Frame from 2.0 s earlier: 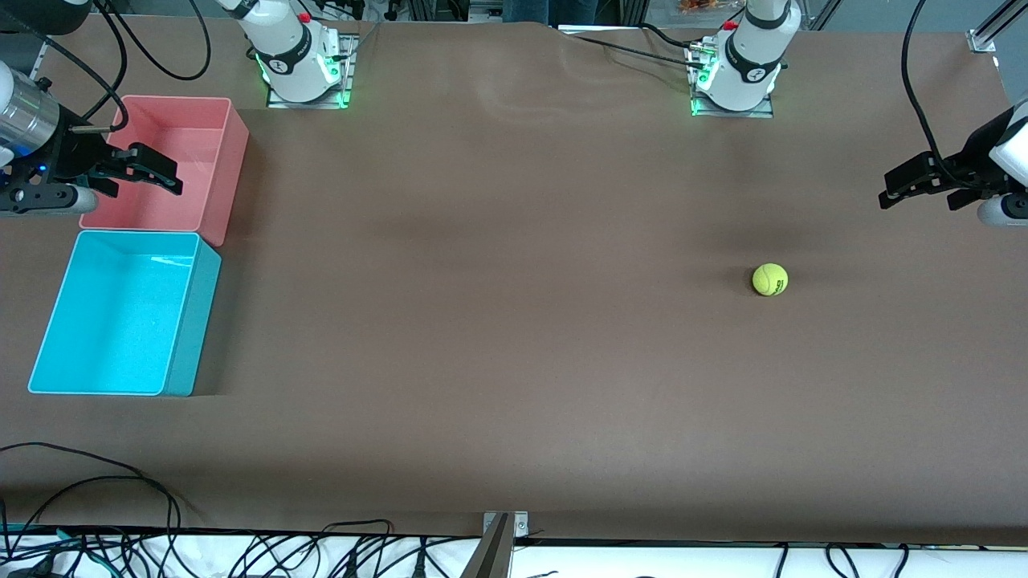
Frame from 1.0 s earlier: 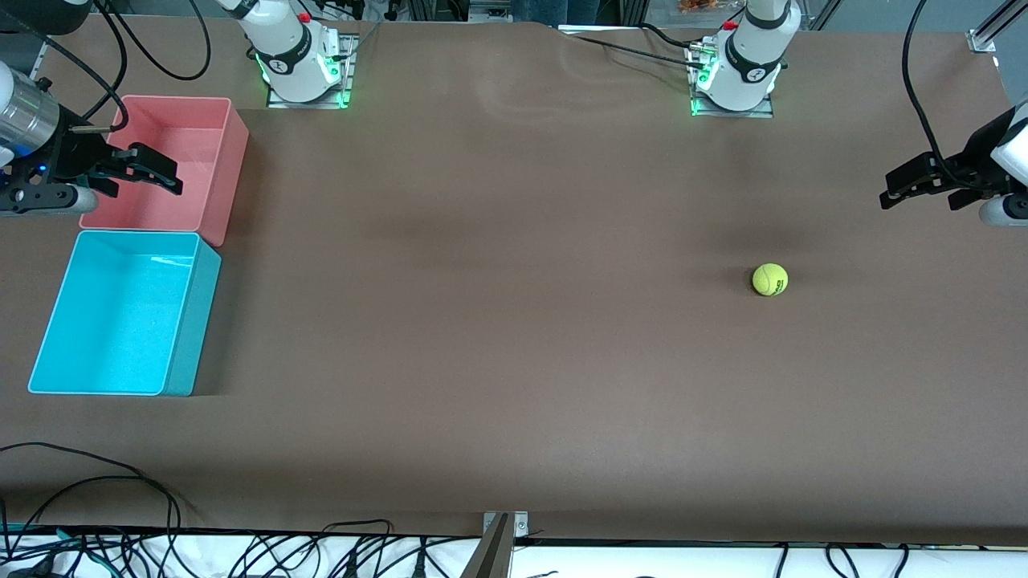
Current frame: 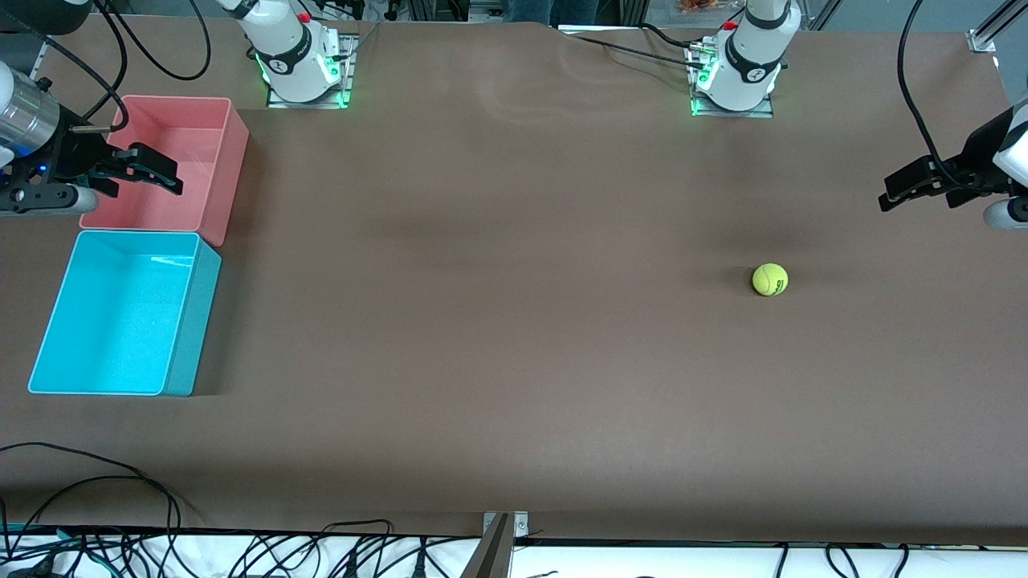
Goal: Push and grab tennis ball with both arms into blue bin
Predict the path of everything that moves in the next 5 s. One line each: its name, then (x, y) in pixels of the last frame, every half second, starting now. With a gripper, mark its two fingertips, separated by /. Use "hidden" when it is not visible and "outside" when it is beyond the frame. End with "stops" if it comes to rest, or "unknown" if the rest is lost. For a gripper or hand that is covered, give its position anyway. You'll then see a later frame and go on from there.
robot's left gripper: (884, 204)/(947, 200) (884, 204)/(947, 200) (886, 204)/(950, 200) (888, 204)/(953, 200) (888, 204)/(953, 200) (890, 204)/(955, 199) (888, 206)/(953, 201) (883, 211)/(946, 207) (874, 222)/(934, 215) (893, 226)/(913, 222) (887, 234)/(887, 234)

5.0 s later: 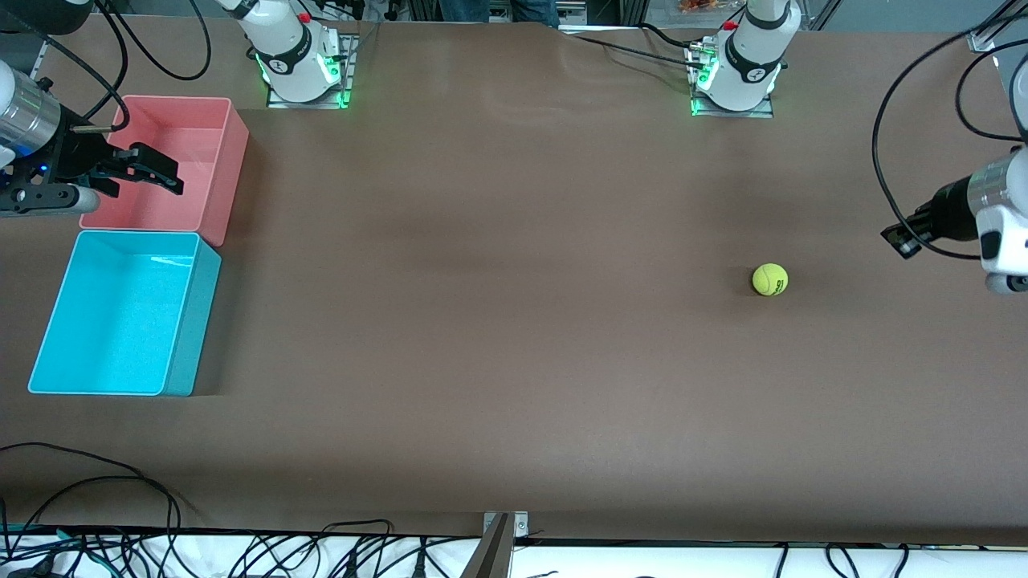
yellow tennis ball: (769, 279) (769, 279) (769, 279) (769, 279) (769, 279) (769, 279) (666, 283) (508, 289) (364, 294) (274, 299) (256, 304)
robot's left gripper: (887, 234)/(887, 234) (853, 276)/(853, 275) (815, 278)/(815, 278) (803, 285)/(803, 284) (821, 282)/(821, 281) (846, 274)/(846, 274) (735, 267)/(735, 267) (782, 283)/(782, 283) (834, 298)/(834, 297) (871, 305)/(884, 300) (883, 317)/(935, 302)

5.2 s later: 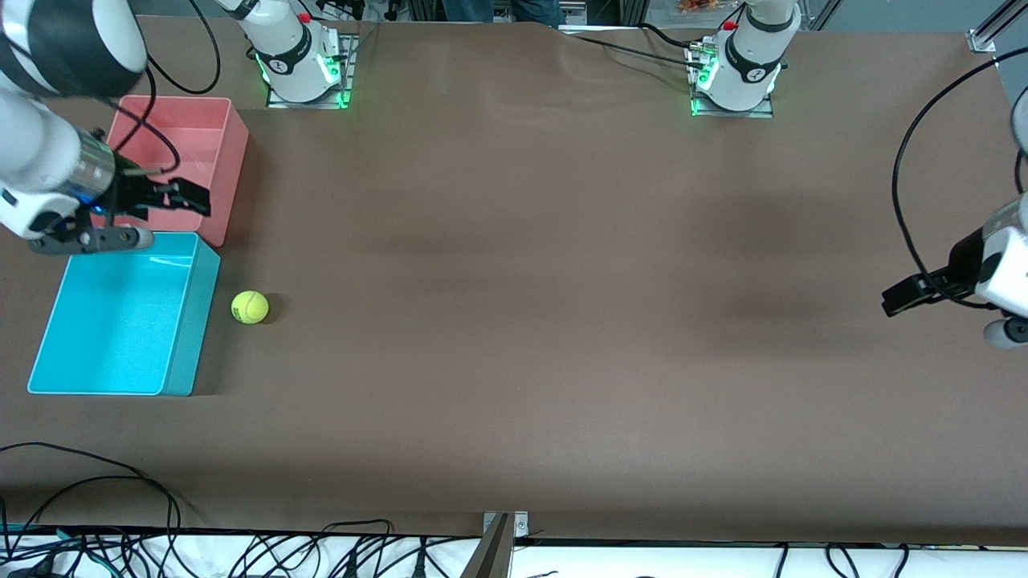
yellow tennis ball: (249, 307) (252, 307) (252, 307) (252, 307) (249, 309) (238, 311) (212, 304) (165, 290) (144, 278) (158, 265) (175, 263)
robot's left gripper: (889, 308)/(951, 293) (904, 278)/(972, 271) (927, 271)/(993, 262) (939, 260)/(1003, 249) (902, 235)/(968, 225) (907, 235)/(971, 225) stops
robot's right gripper: (148, 215)/(205, 211) (193, 266)/(243, 265) (219, 289)/(263, 289) (231, 305)/(273, 304) (234, 311)/(271, 311) (228, 317)/(258, 317) (199, 308)/(232, 307) (152, 293)/(188, 288) (123, 282)/(153, 275) (152, 266)/(178, 258) (162, 266)/(189, 256)

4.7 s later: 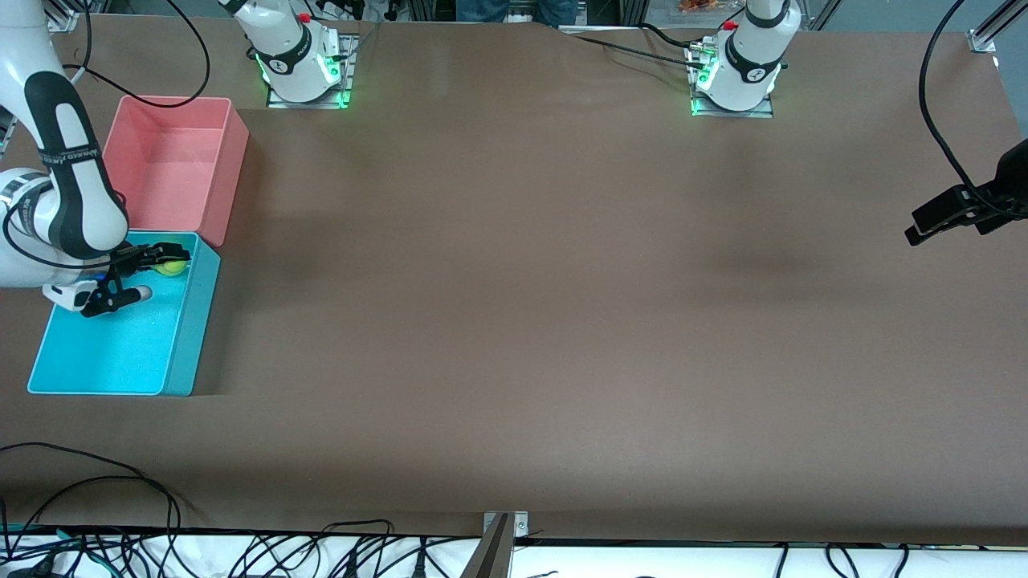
yellow tennis ball: (170, 260) (178, 265) (182, 268) stops
robot's left gripper: (911, 238)/(976, 227) (912, 238)/(977, 227) (912, 238)/(977, 227) (909, 238)/(974, 228) (891, 236)/(958, 236) (886, 234)/(959, 239) (882, 222)/(953, 227) stops
robot's right gripper: (164, 264)/(188, 256) (155, 270)/(189, 257) (125, 275)/(162, 260) (92, 253)/(137, 238) (105, 244)/(164, 232) (118, 215)/(181, 207) (87, 186)/(143, 186) (77, 212)/(139, 211) (80, 201)/(141, 201) stops

